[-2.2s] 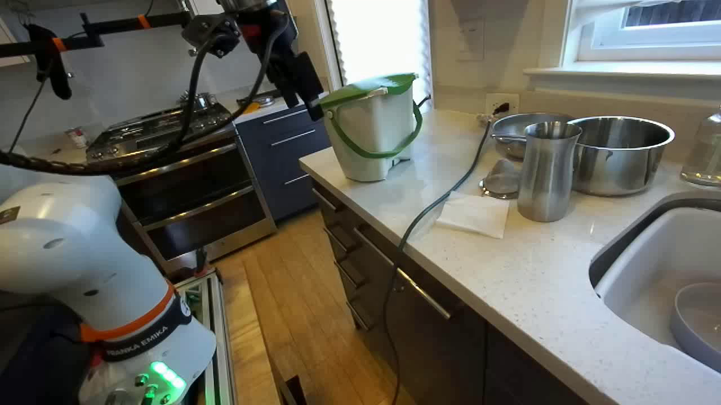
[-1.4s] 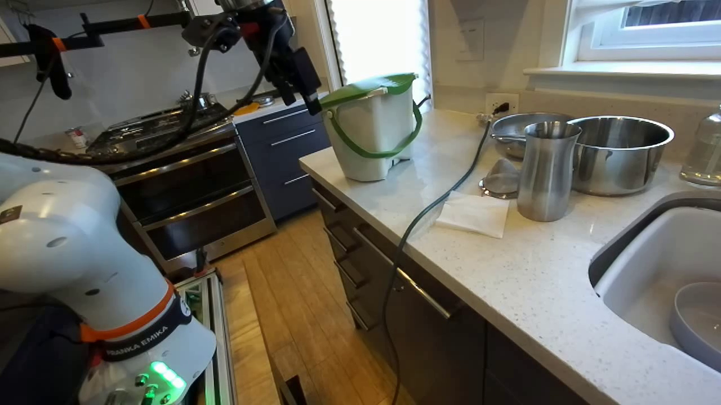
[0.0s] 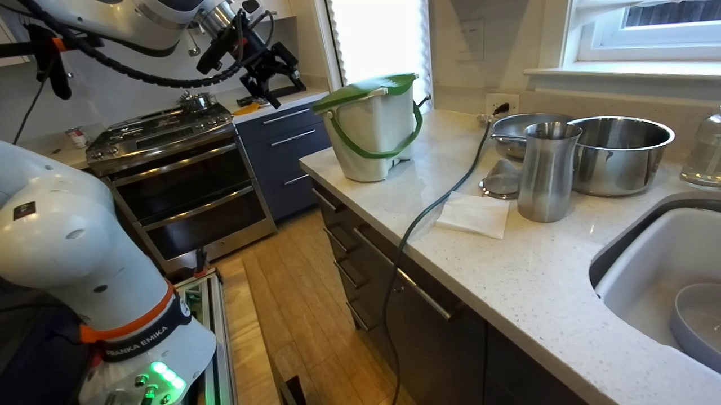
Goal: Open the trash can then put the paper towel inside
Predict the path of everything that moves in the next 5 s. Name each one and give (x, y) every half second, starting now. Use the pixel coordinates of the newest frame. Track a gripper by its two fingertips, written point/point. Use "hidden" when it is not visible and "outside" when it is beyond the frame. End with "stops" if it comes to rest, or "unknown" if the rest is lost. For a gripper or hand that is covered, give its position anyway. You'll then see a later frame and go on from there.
green trash can lid: (365, 90) (365, 90) (365, 90) (365, 90) (365, 90) (365, 90) (365, 88) (365, 79) (365, 65) (368, 51) (373, 42)
gripper: (303, 89)/(281, 106) (309, 80)/(288, 103) (322, 79)/(305, 106) (335, 80)/(320, 108) (338, 77)/(325, 106) (341, 74)/(330, 105) (342, 73)/(330, 103) (338, 54)/(327, 86) (344, 20)/(333, 56) outside/(342, 34) outside/(353, 14)

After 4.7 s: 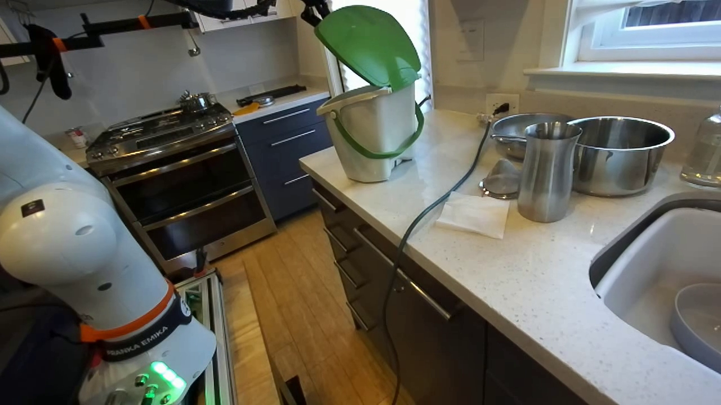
green trash can lid: (370, 46) (376, 38) (381, 34) stops
gripper: outside/(348, 25) outside/(357, 6) outside outside/(361, 1) outside/(351, 9) outside/(328, 21) (324, 3)/(307, 32) (322, 10)/(304, 38) (346, 19)/(330, 53) (388, 65)/(366, 88) (430, 128)/(405, 130)

